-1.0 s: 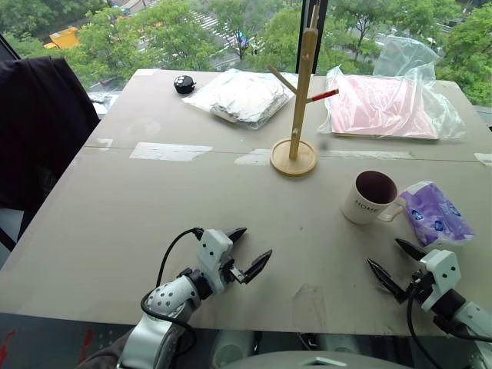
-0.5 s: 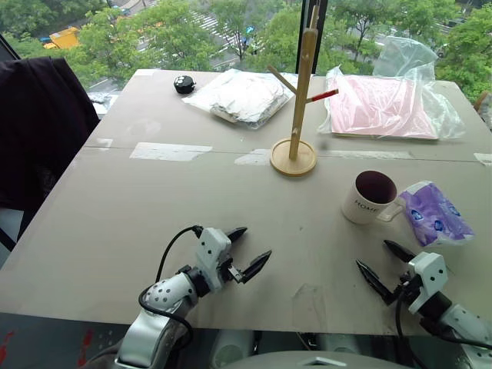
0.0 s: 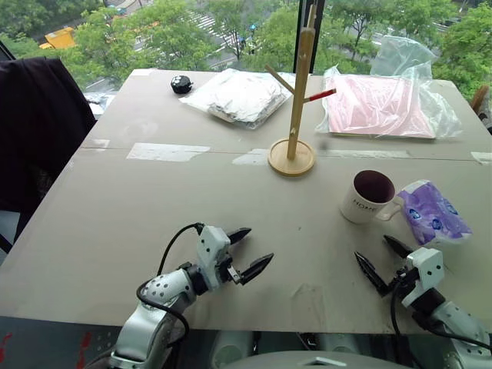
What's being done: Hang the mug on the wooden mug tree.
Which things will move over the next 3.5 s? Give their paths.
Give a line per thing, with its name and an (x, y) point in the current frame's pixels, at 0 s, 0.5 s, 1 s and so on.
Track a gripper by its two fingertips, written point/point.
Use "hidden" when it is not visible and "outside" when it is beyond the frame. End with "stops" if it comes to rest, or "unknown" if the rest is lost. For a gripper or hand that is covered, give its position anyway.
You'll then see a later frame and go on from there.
cream mug with dark interior: (370, 198) (370, 198) (370, 196) (367, 197) (354, 161) (345, 122) (327, 115) (314, 121)
left gripper: (251, 229)/(274, 254) (291, 213)/(304, 254) (295, 210)/(307, 254) (294, 205)/(307, 247) (283, 179)/(307, 212) (260, 144)/(297, 167) (253, 142)/(293, 163) (253, 152)/(292, 175)
right gripper: (354, 251)/(384, 235) (374, 217)/(407, 211) (382, 210)/(397, 208) (382, 202)/(388, 198) (373, 152)/(377, 146) (364, 104)/(366, 97) (342, 94)/(343, 84) (327, 100)/(326, 85)

